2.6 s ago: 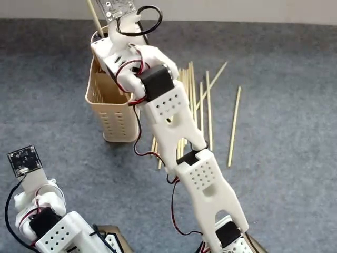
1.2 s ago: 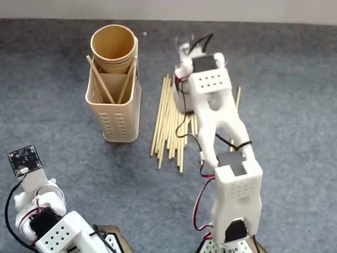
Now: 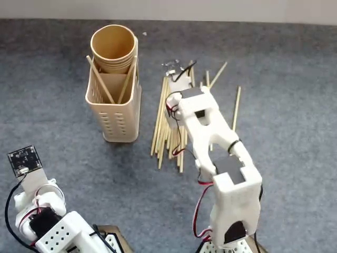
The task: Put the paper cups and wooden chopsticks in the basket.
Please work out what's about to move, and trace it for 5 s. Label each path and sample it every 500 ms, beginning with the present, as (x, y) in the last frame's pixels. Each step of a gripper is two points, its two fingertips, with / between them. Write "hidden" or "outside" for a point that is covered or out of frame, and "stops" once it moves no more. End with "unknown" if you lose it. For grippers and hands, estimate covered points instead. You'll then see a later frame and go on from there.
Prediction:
wooden chopstick: (183, 131) (182, 118) (182, 105) (179, 72) (175, 69) hidden (109, 183) stops
wooden chopstick: (180, 124) (178, 104) (176, 83) (172, 38) (148, 33) (119, 40) (114, 43) (104, 46) (94, 50) (95, 88) (98, 112)
wooden chopstick: (186, 107) (182, 100) (179, 92) (176, 51) (151, 45) (122, 50) (121, 50) hidden hidden (128, 96) (128, 96)
left gripper: (42, 203)/(48, 200) (42, 203)/(48, 200) (42, 203)/(48, 200) (42, 203)/(48, 200) (42, 203)/(48, 200) (42, 203)/(48, 200) (42, 203)/(48, 200) (42, 203)/(48, 200) (42, 203)/(48, 200) (42, 203)/(48, 200) (36, 174)/(49, 173)
right gripper: (177, 125)/(189, 122) (177, 111)/(186, 109) (177, 98)/(184, 95) (165, 35)/(175, 33) (131, 9)/(145, 6) (105, 26)/(118, 24) (107, 41)/(121, 38) (106, 48)/(121, 44) (105, 56)/(122, 50) (129, 63)/(147, 57) (181, 91)/(200, 88)

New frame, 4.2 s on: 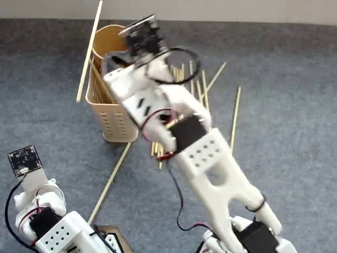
wooden chopstick: (90, 51) (98, 112) (98, 112) (98, 112) (98, 112) hidden hidden hidden hidden (121, 43) hidden
left gripper: (42, 203)/(48, 200) (42, 203)/(48, 200) (33, 155)/(50, 155) (22, 108)/(42, 104) (69, 131)/(89, 130) (86, 127)/(99, 127) (67, 98)/(73, 98) (65, 63)/(70, 63) (114, 57)/(119, 59) (110, 59)/(115, 61) (102, 69)/(113, 71)
right gripper: (104, 59)/(122, 53) (145, 66)/(164, 61) (205, 108)/(224, 105) (207, 125)/(224, 123) (207, 132)/(224, 129) (207, 134)/(225, 131) (208, 135)/(225, 133) stops

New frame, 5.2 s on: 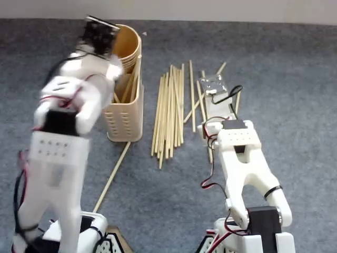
beige plastic basket: (118, 94) (118, 94) (118, 94) (119, 95) (121, 97) (117, 103) (120, 106) (111, 99) stops
stack of brown paper cups: (117, 49) (117, 49) (117, 49) (118, 49) (116, 52) (101, 61) (103, 67) (96, 58) stops
wooden chopstick: (112, 91) (113, 90) (113, 90) (114, 90) (114, 94) (110, 102) (114, 110) (107, 100) stops
wooden chopstick: hidden hidden (104, 92) (105, 92) (107, 95) (104, 106) (106, 113) (122, 95) stops
wooden chopstick: (133, 95) (133, 95) (133, 95) (133, 96) (135, 97) (133, 100) (136, 107) (128, 93) stops
left gripper: (97, 74)/(112, 77) outside outside (22, 142)/(39, 138) (80, 172)/(98, 174) (74, 176)/(90, 181) (61, 179)/(74, 187) (84, 187)/(95, 200) (94, 184)/(102, 200) (101, 183)/(108, 199) (104, 187)/(108, 195)
right gripper: (208, 138)/(225, 135) (208, 128)/(225, 126) (207, 117)/(224, 116) (207, 110)/(223, 109) (207, 108)/(222, 107) (207, 115)/(223, 114) (209, 117)/(224, 116) (209, 118)/(224, 116) (209, 118)/(224, 116) (208, 117)/(223, 116) (207, 116)/(221, 115)

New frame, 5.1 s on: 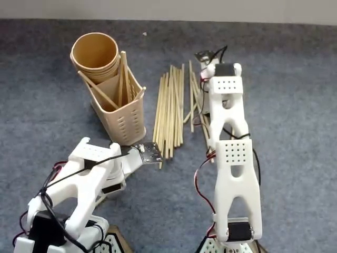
wooden chopstick: (116, 185) (116, 185) (116, 185) (116, 185) (113, 181) (107, 170) (113, 161) stops
wooden chopstick: (204, 110) (199, 108) (199, 108) (199, 108) (206, 94) (225, 61) (229, 82) (229, 83) (186, 42) (157, 63) (128, 85)
wooden chopstick: (203, 121) (200, 121) (200, 121) (200, 120) (207, 106) (224, 73) (227, 103) (228, 104) (187, 58) (166, 74) (145, 90)
left gripper: (104, 188)/(108, 195) (104, 188)/(108, 195) (104, 188)/(108, 195) (104, 188)/(108, 195) (104, 182)/(108, 188) (104, 168)/(108, 173) (99, 136)/(103, 141) (84, 145)/(90, 151) (25, 147)/(35, 147) (27, 150)/(39, 151) (29, 153)/(42, 155)
right gripper: (206, 116)/(221, 114) (200, 111)/(215, 109) (196, 113)/(211, 110) (195, 120)/(206, 116) (205, 107)/(211, 105) (221, 82)/(227, 81) (226, 108)/(233, 106) (226, 111)/(234, 109) (176, 42)/(192, 41) (160, 46)/(177, 45) (144, 50)/(162, 48)

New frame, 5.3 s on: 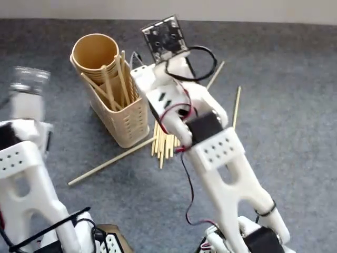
beige plastic basket: (113, 99) (113, 99) (113, 99) (113, 97) (112, 95) (110, 93) (108, 91) stops
stack of brown paper cups: (96, 59) (96, 59) (96, 59) (96, 57) (95, 55) (94, 53) (92, 51) stops
wooden chopstick: (111, 100) (111, 100) (111, 100) (111, 99) (110, 97) (108, 95) (106, 93) stops
wooden chopstick: (113, 161) (113, 161) (113, 161) (112, 159) (110, 156) (103, 159) (93, 166) (65, 163) (54, 162) (47, 158) (36, 150)
wooden chopstick: (125, 94) (125, 94) (125, 94) (125, 93) (124, 90) (123, 88) stops
wooden chopstick: (123, 92) (123, 92) (123, 92) (123, 90) (122, 88) (120, 86) (118, 84) stops
wooden chopstick: (111, 98) (107, 100) (104, 102) (102, 102) (101, 99) (99, 97) (96, 94) stops
left gripper: (31, 155)/(45, 157) (50, 166)/(66, 177) (69, 177)/(87, 196) (77, 177)/(92, 195) (78, 169)/(86, 181) (69, 169)/(75, 178) (54, 175)/(60, 182) (15, 157)/(20, 161) (23, 154)/(35, 159) (34, 153)/(48, 157) (29, 146)/(38, 149)
right gripper: (134, 53)/(154, 51) (174, 71)/(193, 69) (214, 90)/(232, 87) (239, 99)/(256, 98) (254, 101)/(271, 102) (259, 102)/(275, 104) (257, 102)/(274, 104) (249, 104)/(266, 105) (238, 104)/(255, 105) (232, 105)/(249, 105) (229, 105)/(246, 105)

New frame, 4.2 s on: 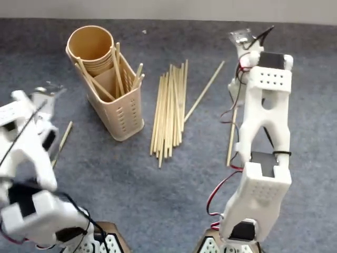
wooden chopstick: (54, 162) (42, 154) (31, 147) hidden (74, 37) (101, 43) (107, 61) (114, 79) (115, 83) stops
left gripper: (38, 157)/(55, 162) (32, 150)/(44, 154) (26, 143)/(34, 146) outside (70, 34)/(77, 34) (93, 33)/(101, 32) (76, 38)/(92, 34) (59, 44)/(82, 36) (38, 113)/(56, 109) (49, 150)/(62, 146) (52, 153)/(64, 149)
right gripper: (233, 104)/(250, 105) (231, 105)/(247, 105) (228, 105)/(245, 105) (230, 104)/(246, 104) (239, 108)/(254, 108) (242, 145)/(254, 145) (239, 157)/(251, 157) (236, 169)/(248, 169) (230, 137)/(244, 136) (199, 116)/(214, 112) (180, 120)/(195, 115)

